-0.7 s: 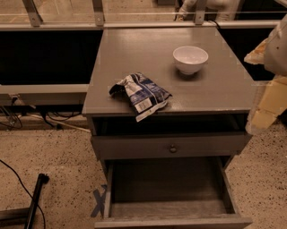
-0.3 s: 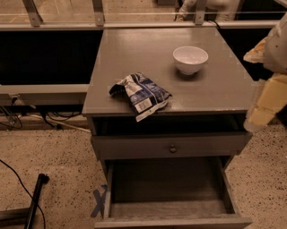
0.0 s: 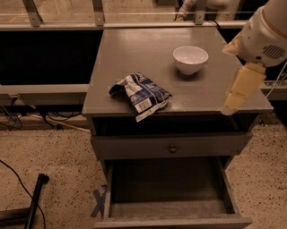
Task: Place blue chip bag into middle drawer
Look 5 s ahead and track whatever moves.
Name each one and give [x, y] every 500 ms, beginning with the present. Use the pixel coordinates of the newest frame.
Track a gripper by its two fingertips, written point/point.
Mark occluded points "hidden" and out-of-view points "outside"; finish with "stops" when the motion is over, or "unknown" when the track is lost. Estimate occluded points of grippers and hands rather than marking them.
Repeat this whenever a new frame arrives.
blue chip bag: [141, 95] [141, 95] [141, 95] [141, 95] [141, 95] [141, 95] [142, 94] [143, 92] [156, 99] [176, 115] [190, 136]
robot gripper: [226, 112]/[223, 51] [182, 98]/[191, 54] [161, 94]/[175, 56] [151, 94]/[166, 58] [141, 94]/[158, 60] [147, 100]/[163, 69] [153, 99]/[163, 81] [158, 95]/[161, 89] [173, 99]/[175, 93] [197, 118]/[199, 112] [211, 142]/[212, 136]

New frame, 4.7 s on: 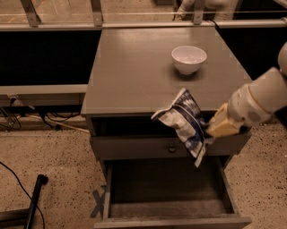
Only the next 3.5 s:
blue chip bag: [186, 124] [192, 142] [198, 160] [203, 178] [200, 188] [196, 191] [200, 191] [202, 192]
robot gripper: [208, 132]/[209, 126] [213, 147]/[214, 141] [218, 162]/[219, 157] [221, 179]/[221, 174] [216, 187]/[216, 182] [212, 191]/[212, 185] [215, 191]/[215, 186] [215, 199]/[212, 181]

